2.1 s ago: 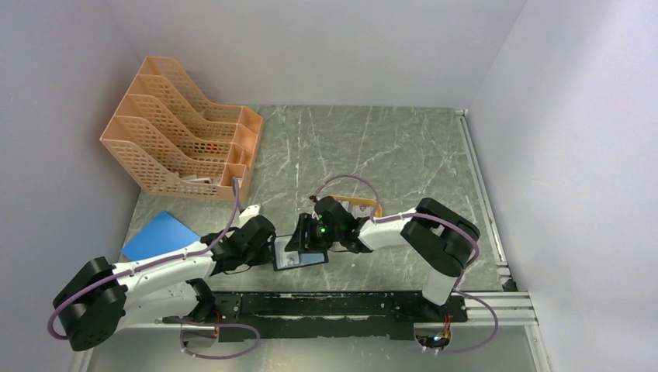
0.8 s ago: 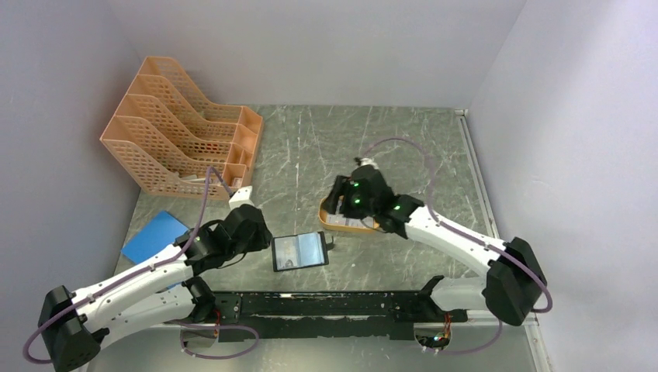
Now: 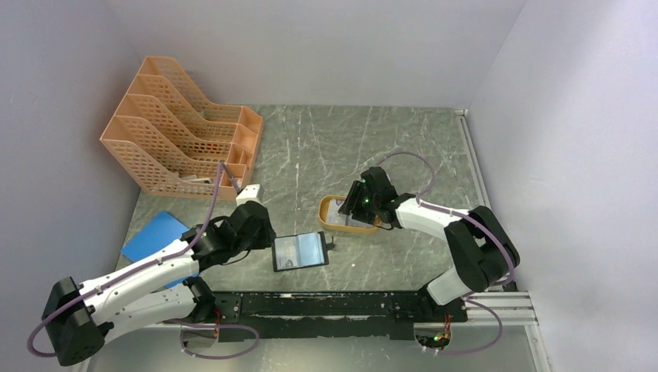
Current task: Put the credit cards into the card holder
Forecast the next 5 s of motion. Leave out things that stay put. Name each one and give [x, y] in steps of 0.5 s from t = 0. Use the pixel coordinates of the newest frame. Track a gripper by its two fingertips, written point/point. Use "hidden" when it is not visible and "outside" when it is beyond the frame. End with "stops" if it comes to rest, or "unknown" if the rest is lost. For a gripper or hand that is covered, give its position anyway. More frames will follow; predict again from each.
pale grey credit card: [359, 215] [359, 215] [359, 215] [353, 213] [348, 211] [343, 210] [340, 228] [336, 246] [336, 246] [335, 247] [334, 256]
robot's left gripper: [266, 234]/[274, 234] [267, 235]/[274, 234] [267, 236]/[274, 235] [267, 236]/[274, 235] [266, 234]/[273, 234] [266, 232]/[272, 232] [283, 240]/[293, 241] [295, 245]/[307, 248] [296, 248]/[306, 250] [299, 248]/[300, 248] [298, 248]/[298, 248]
robot's right gripper: [340, 210]/[353, 216] [342, 210]/[346, 212] [347, 211]/[349, 212] [348, 208]/[349, 209] [349, 206]/[349, 206] [348, 206]/[348, 206] [340, 232]/[340, 232] [340, 242]/[340, 242] [340, 242]/[340, 242] [338, 243]/[338, 243] [337, 253]/[337, 253]

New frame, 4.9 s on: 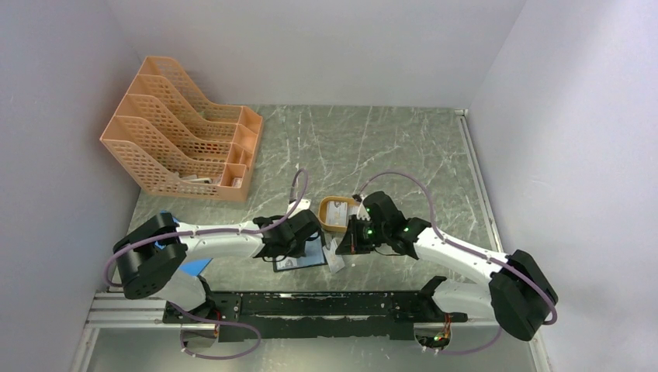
pale grey credit card: [334, 256] [332, 259] [328, 261] [322, 261] [312, 258] [305, 258] [306, 255] [305, 254] [303, 254] stops
robot's left gripper: [298, 248]/[298, 248] [297, 248]/[298, 249] [297, 248]/[298, 249] [294, 248]/[297, 249] [290, 238]/[297, 239] [284, 241]/[289, 241] [268, 243]/[274, 243] [259, 253]/[265, 252] [261, 255]/[266, 255] stops
robot's right gripper: [337, 252]/[337, 252] [334, 255]/[334, 255] [330, 258]/[330, 258] [323, 257]/[323, 257] [314, 254]/[314, 254] [305, 256]/[305, 256] [309, 247]/[309, 247] [308, 249]/[308, 249] [306, 250]/[306, 250] [303, 250]/[303, 250] [301, 249]/[301, 249]

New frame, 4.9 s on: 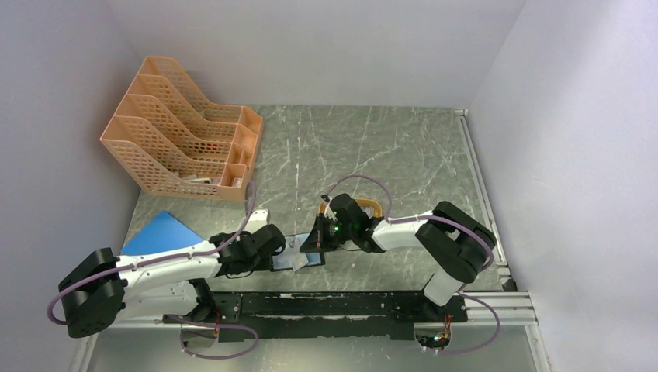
robot's left gripper: [263, 259]/[267, 259] [264, 260]/[268, 260] [265, 260]/[268, 260] [265, 260]/[268, 260] [265, 260]/[268, 260] [266, 260]/[269, 260] [267, 261]/[270, 261] [268, 262]/[271, 261] [268, 261]/[271, 260] [267, 249]/[272, 249] [261, 245]/[267, 245]
robot's right gripper: [301, 249]/[301, 249] [301, 247]/[301, 247] [301, 247]/[301, 247] [303, 245]/[303, 245] [301, 247]/[301, 247] [297, 249]/[297, 249] [289, 252]/[296, 253] [286, 254]/[293, 254] [286, 253]/[299, 251] [313, 235]/[327, 233] [330, 240]/[338, 240]

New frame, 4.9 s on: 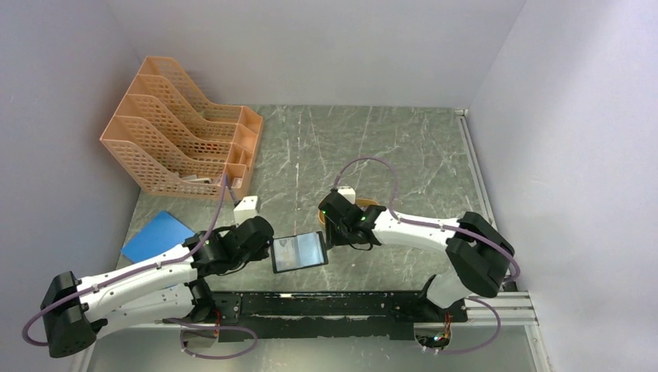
robot's left gripper: [261, 245]/[267, 244] [261, 249]/[266, 249] [267, 255]/[272, 255] [275, 257]/[278, 257] [267, 251]/[271, 251] [263, 249]/[268, 248] [275, 246]/[286, 246] [280, 253]/[292, 253] [287, 259]/[299, 259] [291, 259]/[294, 259] [291, 259]/[292, 259]
robot's right gripper: [328, 239]/[338, 238] [332, 233]/[332, 233] [330, 232]/[331, 232] [309, 240]/[309, 240] [287, 245]/[288, 245] [280, 236]/[299, 232] [319, 256]/[336, 253] [314, 250]/[331, 249] [315, 255]/[332, 255] [315, 256]/[331, 256] [311, 256]/[325, 258]

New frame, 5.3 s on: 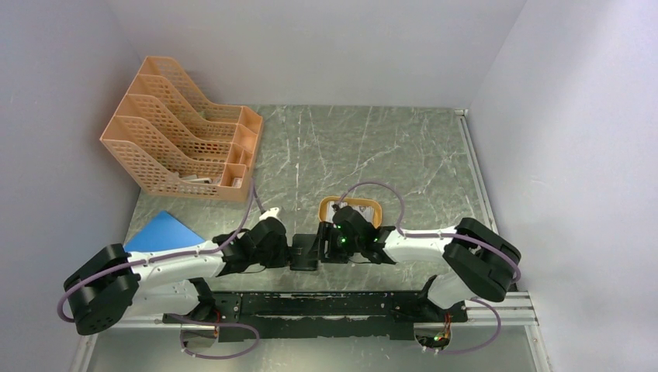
black card holder: [304, 253] [304, 252] [303, 251] [302, 251] [302, 251] [302, 251] [305, 229] [309, 194] [314, 159] [329, 154] [328, 153]
robot's left gripper: [291, 259]/[292, 259] [291, 259]/[292, 259] [288, 259]/[289, 259] [285, 259]/[286, 259] [286, 259]/[287, 259] [287, 259]/[288, 259] [287, 261]/[288, 261] [262, 201]/[274, 200] [257, 142]/[281, 141] [286, 164]/[307, 164] [307, 158]/[327, 152]
robot's right gripper: [307, 257]/[321, 259] [308, 260]/[320, 264] [305, 259]/[316, 264] [301, 259]/[309, 263] [297, 258]/[306, 262] [297, 259]/[305, 262] [300, 261]/[302, 261] [301, 214]/[304, 213] [327, 165]/[330, 162] [343, 150]/[345, 148] [338, 149]/[341, 147]

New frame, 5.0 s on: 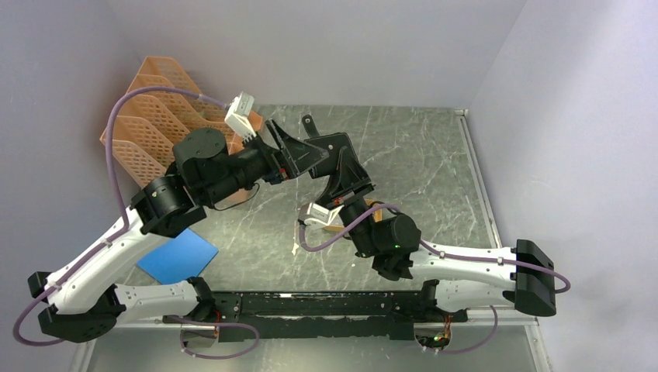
black card holder: [328, 153] [329, 153] [311, 149] [281, 148] [292, 212] [299, 227] [305, 225] [311, 221] [311, 205] [311, 189] [311, 173]
robot's left gripper: [306, 158]/[326, 152] [319, 157]/[329, 152] [323, 156]/[325, 155] [276, 151]/[278, 152] [280, 213]/[281, 217] [285, 229]/[285, 233] [292, 223]/[292, 228] [295, 221]/[295, 226] [296, 218]/[296, 222] [267, 179]/[283, 217] [283, 167]/[288, 195]
robot's right gripper: [338, 149]/[341, 147] [339, 148]/[341, 147] [334, 154]/[345, 146] [320, 167]/[344, 141] [330, 215]/[338, 183] [324, 242]/[320, 205] [319, 238]/[313, 205] [315, 229]/[313, 205] [314, 219]/[314, 213] [316, 207]/[316, 204] [323, 175]/[323, 173]

